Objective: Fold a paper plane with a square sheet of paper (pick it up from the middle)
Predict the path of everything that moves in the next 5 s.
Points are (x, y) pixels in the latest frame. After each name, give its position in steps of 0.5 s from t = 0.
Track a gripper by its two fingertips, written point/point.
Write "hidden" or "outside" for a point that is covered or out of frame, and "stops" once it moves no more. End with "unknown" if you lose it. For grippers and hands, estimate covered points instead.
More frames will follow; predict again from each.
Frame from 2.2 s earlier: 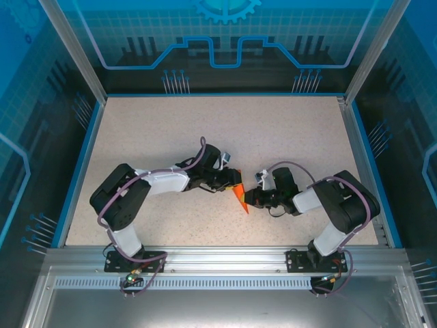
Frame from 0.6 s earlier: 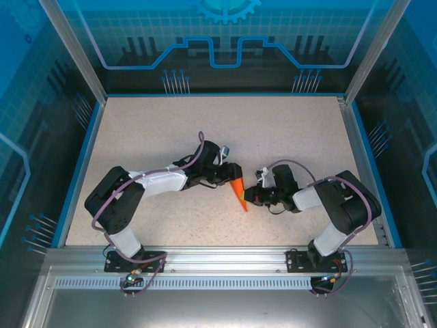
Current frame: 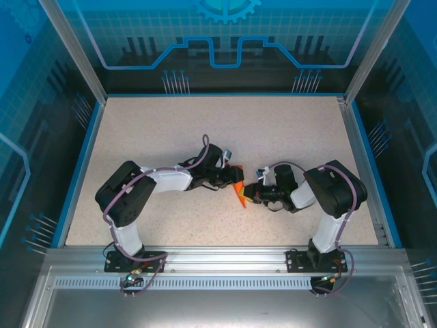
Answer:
robot's left gripper: (237, 181)/(244, 179) (239, 180)/(247, 178) (240, 182)/(247, 179) (240, 181)/(247, 179) (239, 172)/(247, 169) (238, 177)/(246, 175) (239, 179)/(247, 176) (239, 178)/(248, 175) (240, 170)/(249, 168) (243, 173)/(252, 171) (243, 176)/(252, 174)

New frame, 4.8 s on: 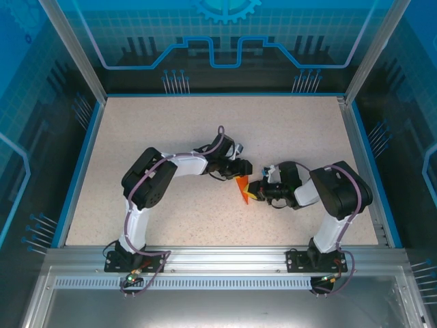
robot's right gripper: (245, 191)/(245, 191) (247, 193)/(248, 194) (247, 195)/(249, 197) (250, 196)/(251, 197) (252, 198)/(254, 199) (253, 199)/(254, 200) (256, 202)/(256, 202) (253, 193)/(253, 194) (247, 192)/(247, 192) (249, 198)/(249, 198) (252, 203)/(252, 203)

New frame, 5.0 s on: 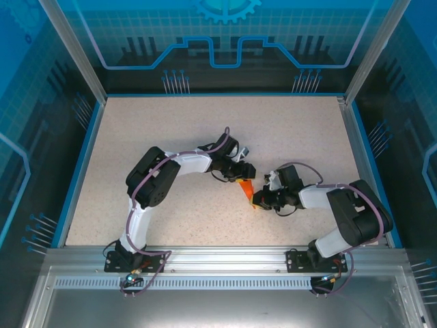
robot's left gripper: (246, 180)/(254, 178) (247, 182)/(255, 180) (247, 182)/(255, 180) (247, 182)/(255, 180) (247, 182)/(255, 180) (247, 175)/(256, 174) (244, 173)/(251, 173) (243, 177)/(250, 176) (240, 176)/(247, 175) (231, 164)/(238, 163) (236, 150)/(244, 150)
robot's right gripper: (252, 203)/(252, 203) (254, 207)/(254, 207) (257, 213)/(257, 213) (254, 197)/(255, 197) (249, 195)/(249, 195) stops

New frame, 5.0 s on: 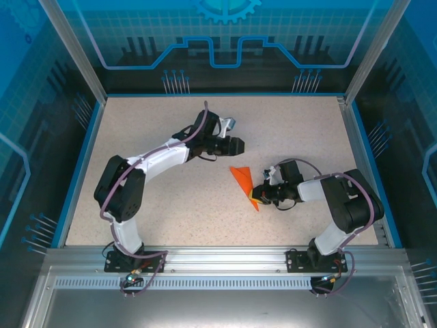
robot's left gripper: (237, 150)/(245, 150) (246, 167)/(254, 166) (246, 173)/(254, 172) stops
robot's right gripper: (250, 198)/(250, 198) (250, 198)/(250, 198) (250, 198)/(250, 198) (250, 198)/(250, 198) (250, 197)/(250, 197) (250, 200)/(251, 200) (252, 205)/(252, 205) (256, 212)/(256, 212) (250, 192)/(251, 193) (246, 194)/(247, 194) (247, 198)/(248, 199)

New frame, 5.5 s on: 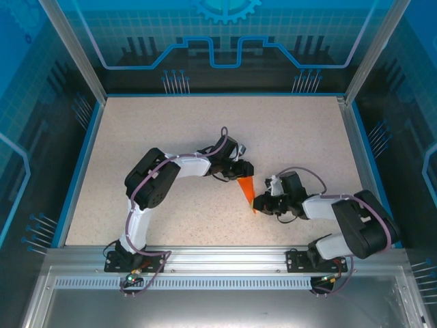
orange paper plane: (246, 183) (244, 182) (244, 182) (244, 182) (243, 182) (242, 182) (241, 183) (240, 183) (239, 182) (237, 177) (235, 176)
robot's left gripper: (245, 176)/(252, 174) (243, 174)/(252, 173) (232, 166)/(247, 166) (230, 178)/(245, 178) (229, 181)/(239, 180) (230, 181)/(234, 180) (228, 181)/(232, 181) (228, 181)/(231, 180) (223, 182)/(227, 182) (201, 178)/(207, 177) (183, 181)/(190, 178)
robot's right gripper: (251, 206)/(252, 207) (259, 213)/(262, 214) (265, 198)/(270, 201) (262, 195)/(268, 198) (260, 195)/(266, 198) (249, 192)/(256, 195) (243, 192)/(250, 194) (241, 194)/(246, 194) (242, 196)/(246, 196) (240, 184)/(241, 184) (235, 184)/(238, 183)

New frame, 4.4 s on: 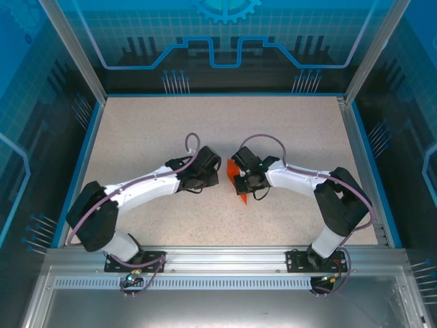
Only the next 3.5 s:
robot's left gripper: (207, 179)/(212, 177) (184, 180)/(191, 177) (182, 181)/(189, 178) (176, 177)/(183, 174) (138, 176)/(162, 167) (121, 167)/(145, 158) (128, 167)/(151, 161) (139, 159)/(162, 157)
robot's right gripper: (241, 188)/(242, 188) (235, 182)/(238, 182) (234, 184)/(238, 183) (234, 167)/(246, 166) (298, 153)/(325, 159) (295, 160)/(319, 161) (283, 155)/(306, 153) (284, 154)/(307, 152)

